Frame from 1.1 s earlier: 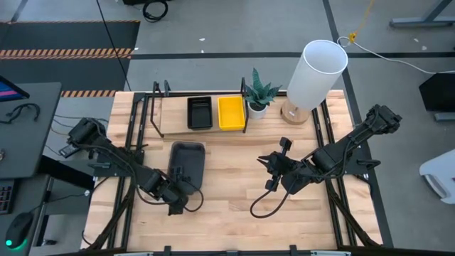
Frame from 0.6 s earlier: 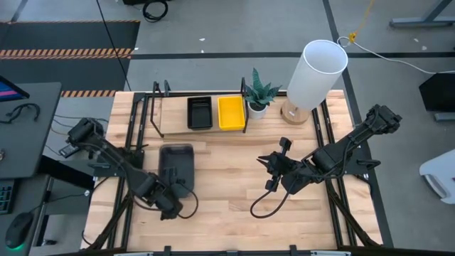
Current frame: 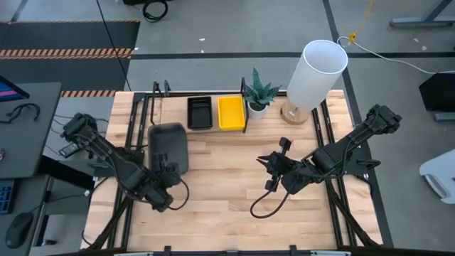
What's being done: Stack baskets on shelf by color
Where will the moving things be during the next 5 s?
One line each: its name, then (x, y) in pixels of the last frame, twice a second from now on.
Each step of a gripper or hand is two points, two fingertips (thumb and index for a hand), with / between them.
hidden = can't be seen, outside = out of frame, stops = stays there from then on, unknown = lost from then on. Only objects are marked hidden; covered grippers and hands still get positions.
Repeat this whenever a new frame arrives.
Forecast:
large gray basket stack: (168, 149) (171, 138) (173, 126) (174, 116) (174, 112) stops
robot's left gripper: (175, 175)/(175, 176) (173, 161)/(173, 162) (177, 151)/(177, 152) (180, 138)/(180, 139) (178, 132)/(179, 136) (174, 124)/(175, 132) (173, 123)/(174, 129) (180, 135)/(180, 143) (180, 149)/(179, 156) (175, 149)/(174, 155) (177, 152)/(176, 158)
robot's right gripper: (257, 159)/(258, 158) (257, 160)/(257, 158) (256, 160)/(257, 159) (256, 160)/(257, 159) (256, 161)/(257, 159) (256, 161)/(257, 159) (254, 161)/(254, 160) (265, 152)/(266, 152) (273, 150)/(273, 149) (278, 142)/(278, 142) (280, 139)/(280, 139)

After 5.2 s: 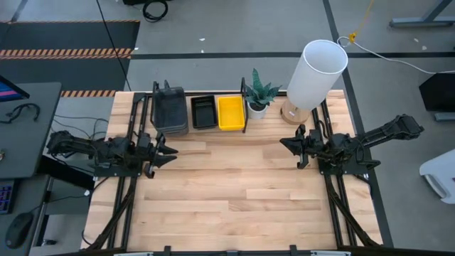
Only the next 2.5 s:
human hand: outside outside (0, 255)/(4, 246) (0, 247)/(8, 236) (1, 239)/(12, 225) (1, 232)/(16, 215)

